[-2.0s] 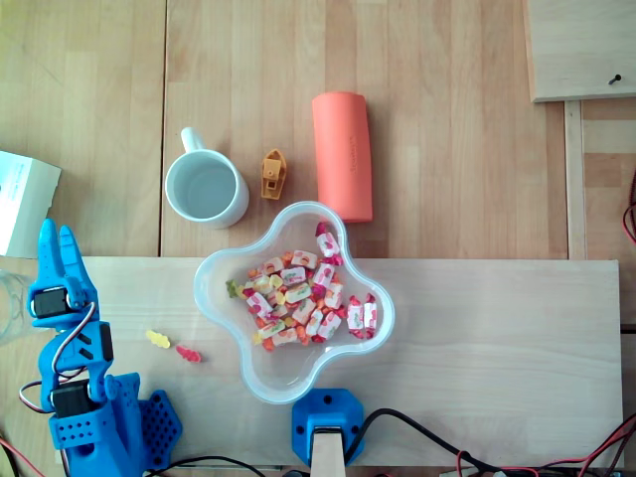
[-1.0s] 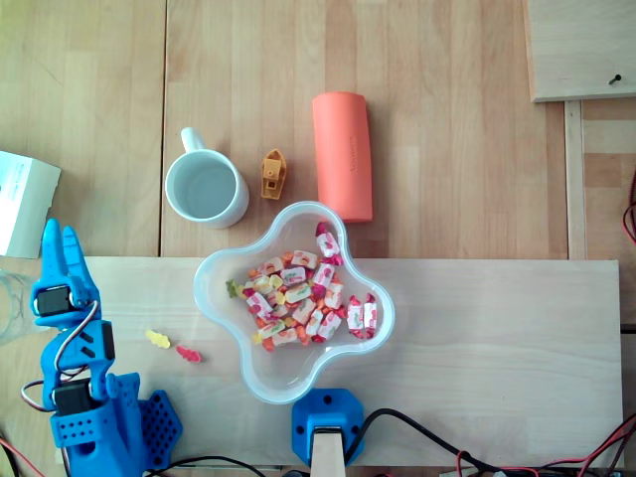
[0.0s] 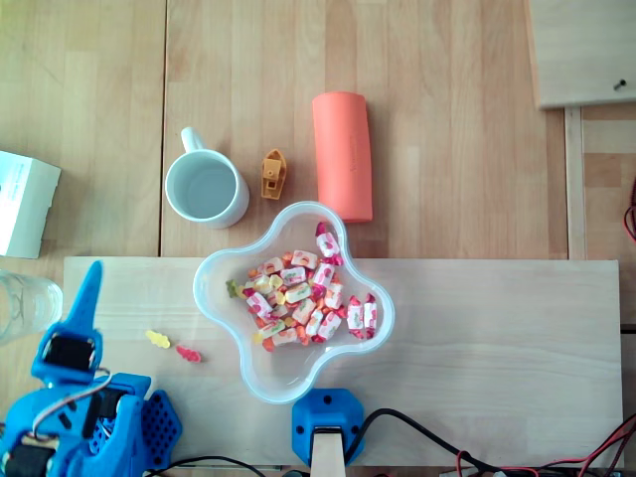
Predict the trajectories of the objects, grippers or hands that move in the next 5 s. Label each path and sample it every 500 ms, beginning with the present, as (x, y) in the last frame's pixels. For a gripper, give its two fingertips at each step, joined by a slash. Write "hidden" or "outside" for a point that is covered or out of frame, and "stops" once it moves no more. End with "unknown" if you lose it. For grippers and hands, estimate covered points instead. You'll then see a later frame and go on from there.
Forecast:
gripper: (97, 265)/(102, 257) (166, 266)/(174, 252) (206, 278)/(220, 263) (239, 292)/(261, 272) (243, 316)/(269, 296) (242, 317)/(268, 298) (242, 317)/(268, 298) (241, 319)/(267, 299) (241, 319)/(267, 299) (256, 306)/(281, 287) (251, 311)/(276, 292)

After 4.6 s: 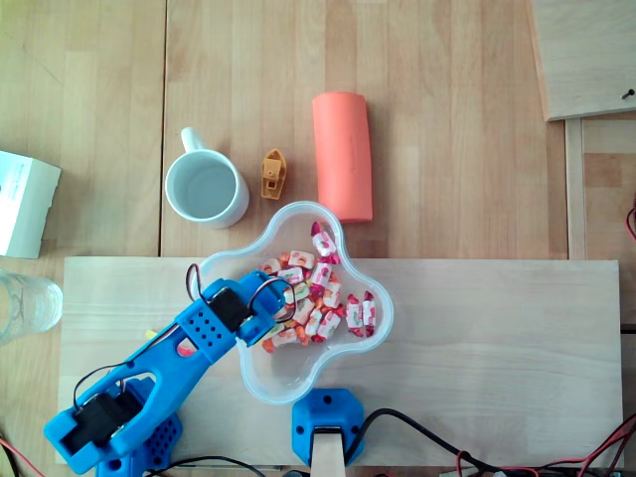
pink and white wrapped candy: hidden hidden hidden hidden hidden hidden hidden (243, 214) (195, 184) (204, 188) (215, 187)
gripper: (254, 308)/(280, 288) (251, 311)/(276, 292) (246, 315)/(271, 296) (245, 317)/(270, 298) (245, 317)/(268, 299) (245, 317)/(254, 311) (281, 280)/(290, 273) (230, 204)/(235, 194) (192, 186)/(195, 175) (193, 188)/(197, 177) (194, 188)/(202, 163)

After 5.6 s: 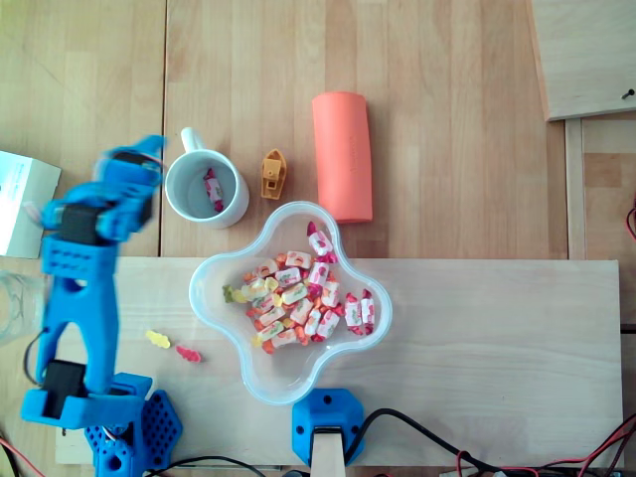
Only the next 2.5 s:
gripper: (161, 171)/(165, 143) (82, 177)/(80, 148) (99, 188)/(98, 162) (103, 192)/(100, 168) (74, 192)/(66, 180) (70, 193)/(59, 183)

